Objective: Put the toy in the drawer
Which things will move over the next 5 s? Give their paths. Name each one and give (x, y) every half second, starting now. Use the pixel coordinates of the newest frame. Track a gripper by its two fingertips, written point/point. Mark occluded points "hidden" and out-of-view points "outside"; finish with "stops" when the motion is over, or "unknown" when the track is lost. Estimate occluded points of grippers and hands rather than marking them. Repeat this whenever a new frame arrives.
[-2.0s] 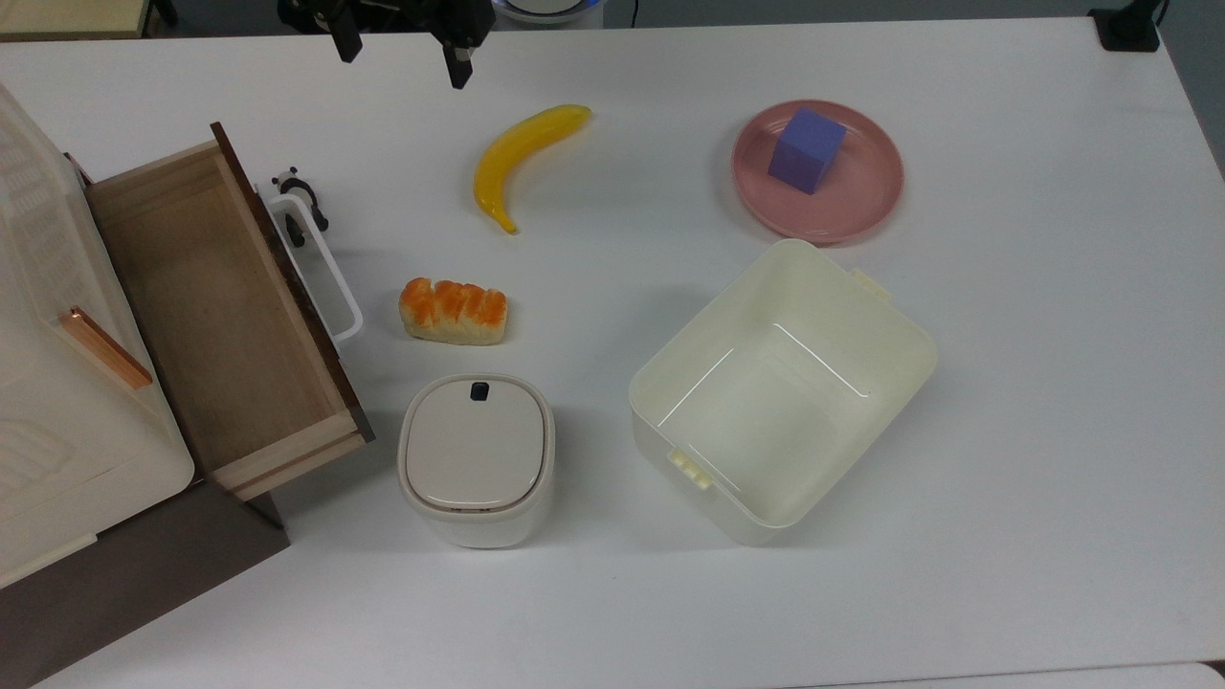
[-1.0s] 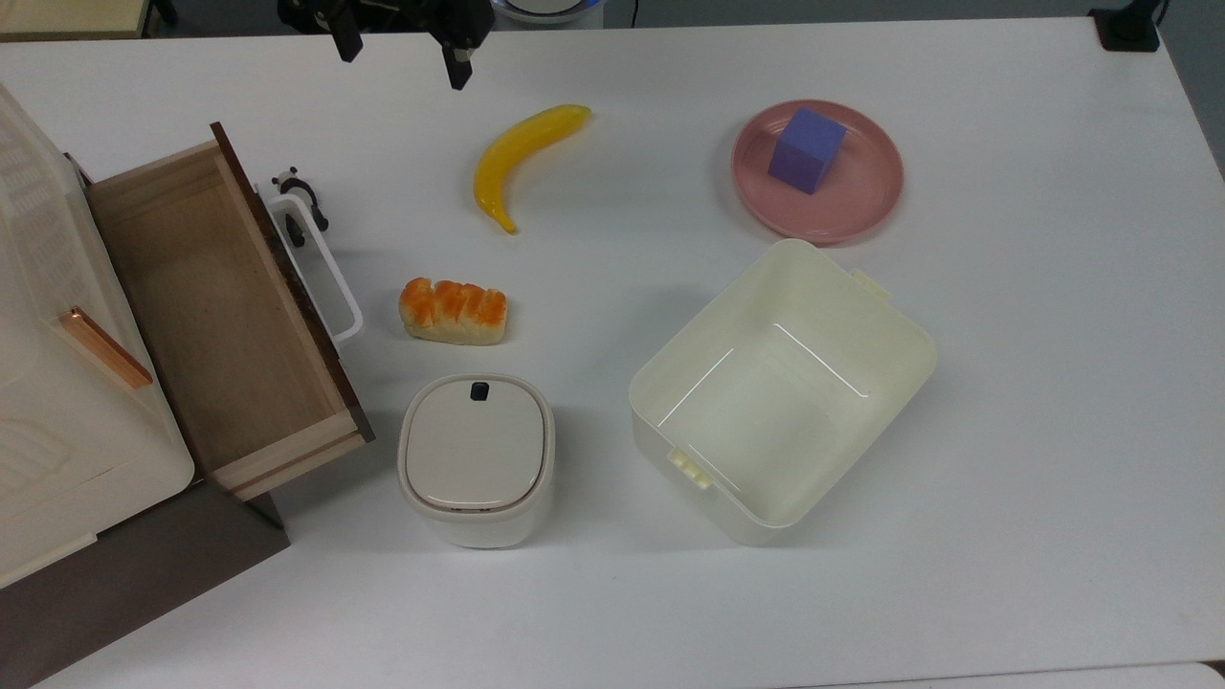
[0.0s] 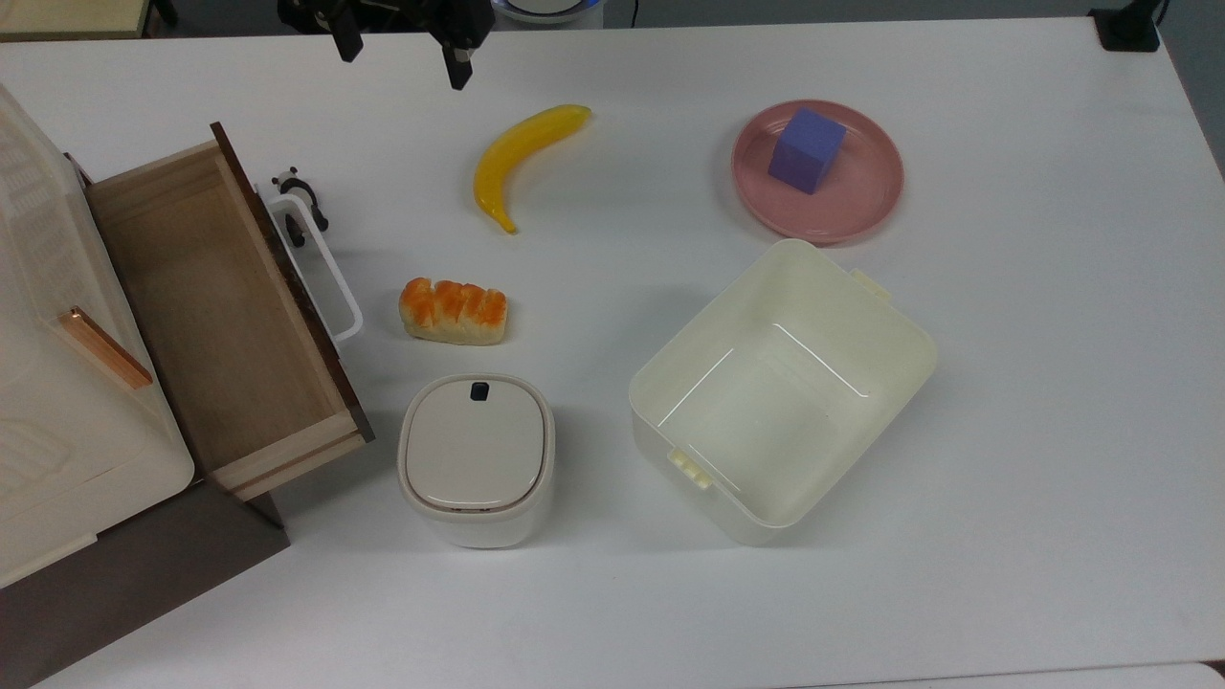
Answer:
gripper: (356, 55)/(456, 81) (354, 55)/(454, 81) (338, 52)/(439, 81) (310, 48)/(412, 84) (297, 53)/(399, 86) (289, 86)/(386, 113) (285, 93)/(379, 113) (276, 114)/(367, 127) (285, 146)/(370, 153) (259, 153)/(343, 156) (270, 175)/(350, 173)

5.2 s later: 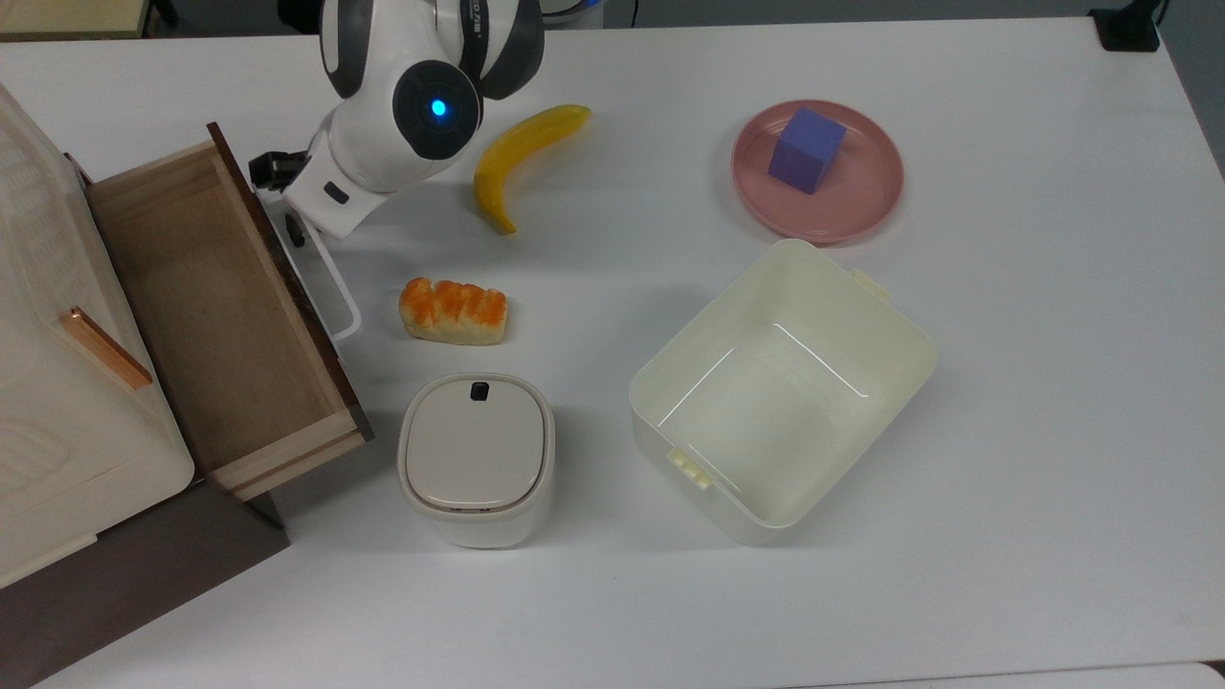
panda toy: (299, 207) (299, 207) (299, 207) (299, 207) (299, 207) (299, 207) (297, 207) (297, 207) (311, 206) (335, 205) (403, 203)
gripper: (273, 179)/(352, 176) (288, 189)/(364, 183) (296, 204)/(371, 196) (276, 201)/(352, 194) (278, 200)/(329, 195) (273, 199)/(318, 194) (280, 198)/(305, 195) (280, 198)/(304, 195) (276, 196)/(301, 194) (315, 197)/(340, 194) (384, 193)/(408, 189)

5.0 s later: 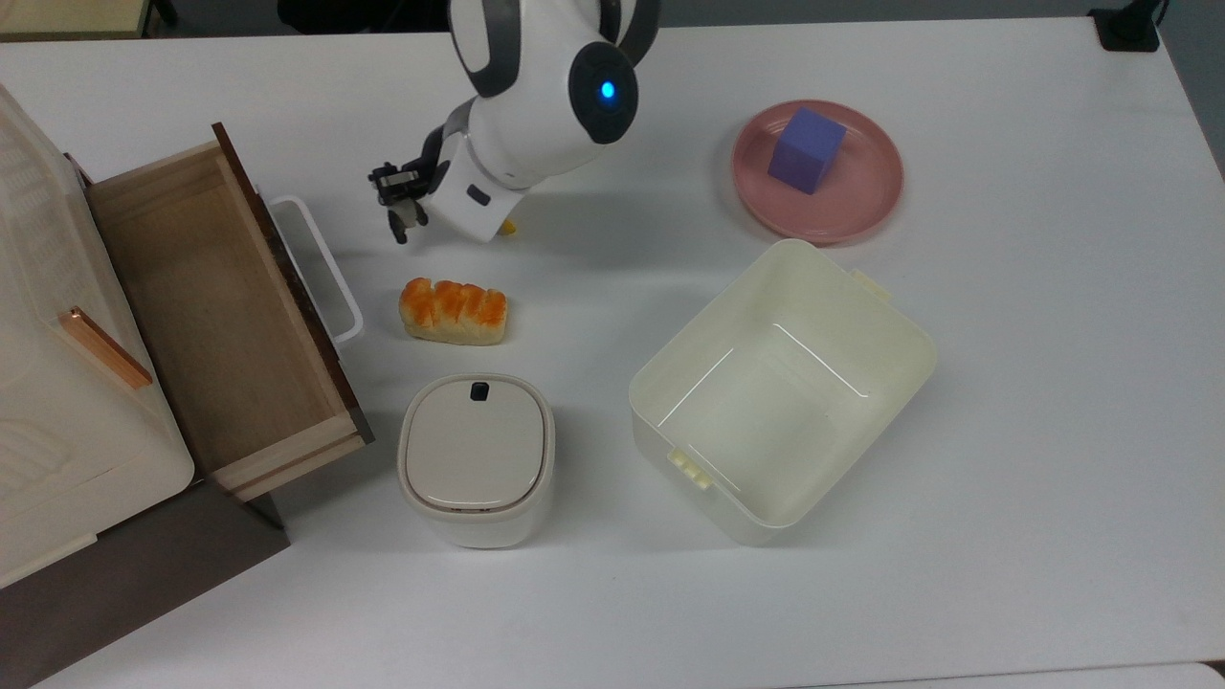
panda toy: (404, 203) (423, 193) (412, 173) (340, 155) (287, 139) (225, 137) (177, 161) (170, 188) (171, 223) (178, 262) (190, 283)
gripper: (385, 193)/(408, 189) (406, 180)/(432, 177) (394, 155)/(424, 154) (321, 138)/(355, 139) (265, 119)/(301, 123) (206, 118)/(243, 124) (148, 140)/(184, 148) (155, 170)/(189, 178) (129, 191)/(163, 200) (105, 181)/(190, 203) (102, 177)/(207, 203)

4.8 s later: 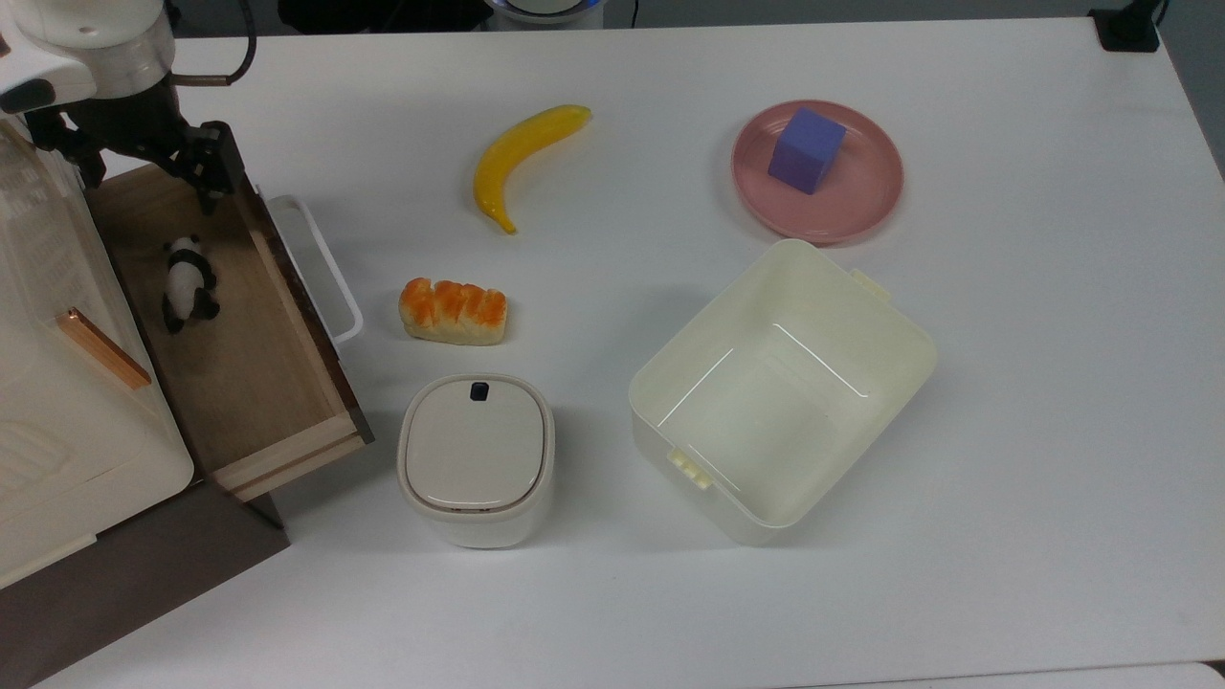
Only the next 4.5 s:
gripper: (100, 177)/(206, 203) (101, 167)/(209, 193) (206, 64)/(315, 79) (279, 1)/(390, 15) (354, 24)/(465, 31) (352, 21)/(461, 32) (341, 3)/(447, 28) outside/(437, 18) outside/(441, 22) outside/(449, 24)

